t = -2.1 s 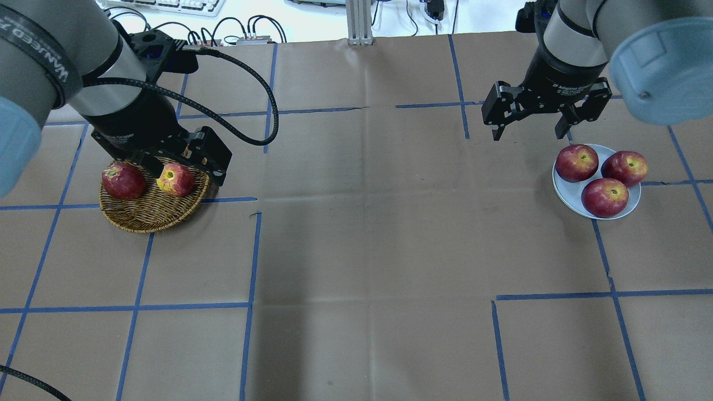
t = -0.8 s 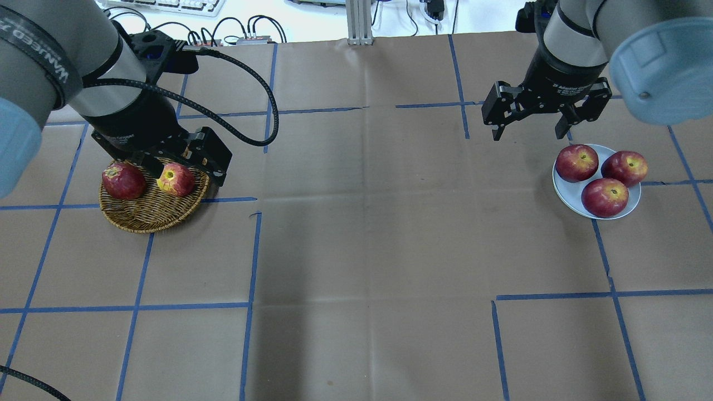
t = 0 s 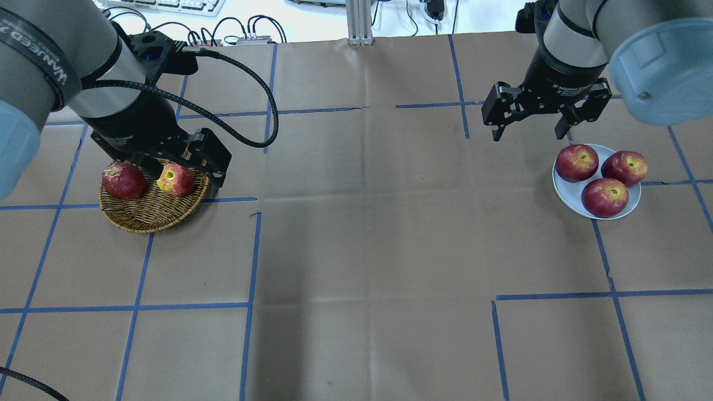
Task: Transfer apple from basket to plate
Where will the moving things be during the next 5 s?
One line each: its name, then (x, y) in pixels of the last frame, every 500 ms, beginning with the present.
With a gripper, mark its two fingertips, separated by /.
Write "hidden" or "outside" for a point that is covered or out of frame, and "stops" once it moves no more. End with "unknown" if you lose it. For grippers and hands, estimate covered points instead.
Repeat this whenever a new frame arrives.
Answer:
yellow-red apple: (175, 178) (175, 178) (175, 178) (175, 178) (175, 178) (175, 178) (174, 179) (173, 179) (192, 162) (317, 177) (359, 193)
robot's left gripper: (163, 174)/(220, 181) (163, 170)/(217, 179) (149, 158)/(193, 169) (141, 155)/(178, 164) (153, 164)/(187, 172) (160, 171)/(193, 179) (165, 177)/(195, 184) (169, 174)/(188, 178) (212, 157)/(234, 158) (310, 178)/(333, 178) (354, 191)/(376, 193)

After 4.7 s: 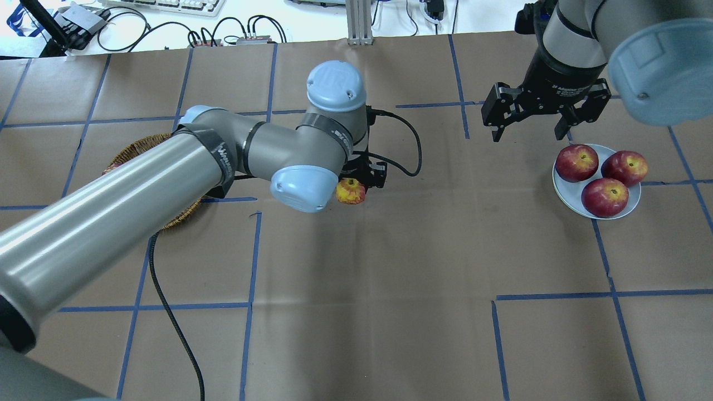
yellow-red apple: (351, 189) (366, 195) stops
robot's left gripper: (339, 187)/(362, 188) (357, 194)/(380, 196) (351, 194)/(385, 198) (348, 185)/(388, 188) (317, 156)/(364, 159) (221, 147)/(277, 153) (207, 166)/(261, 165) (190, 168)/(246, 171) (182, 168)/(240, 172) stops
robot's right gripper: (497, 136)/(555, 135) (497, 136)/(555, 135) (497, 136)/(555, 135) (497, 136)/(555, 135) (497, 136)/(554, 135) (489, 129)/(546, 129) (418, 123)/(472, 123) (359, 141)/(407, 141) (354, 162)/(397, 162) (350, 178)/(390, 179) (351, 194)/(387, 195)

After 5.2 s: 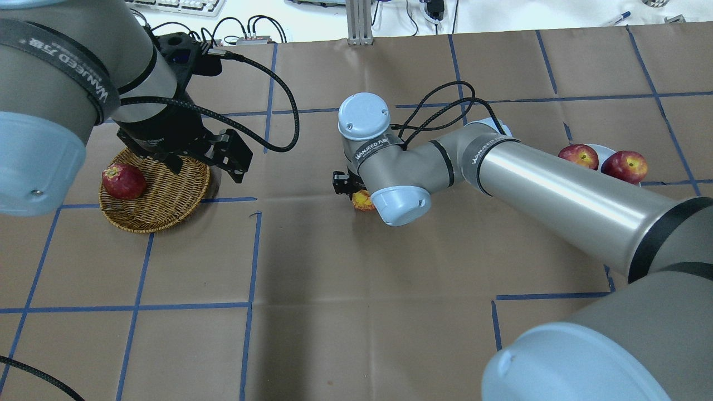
yellow-red apple: (365, 195) (375, 181) (421, 155) (499, 140) (569, 148) (619, 155) (622, 159) (618, 163) stops
robot's right gripper: (352, 194)/(388, 195) (360, 180)/(384, 181) (413, 151)/(439, 151) (528, 140)/(556, 137) (597, 149)/(623, 144) (599, 157)/(622, 152) (602, 162)/(626, 157) (598, 164)/(631, 157) (604, 143)/(649, 133) (583, 120)/(635, 111) (519, 124)/(575, 117)

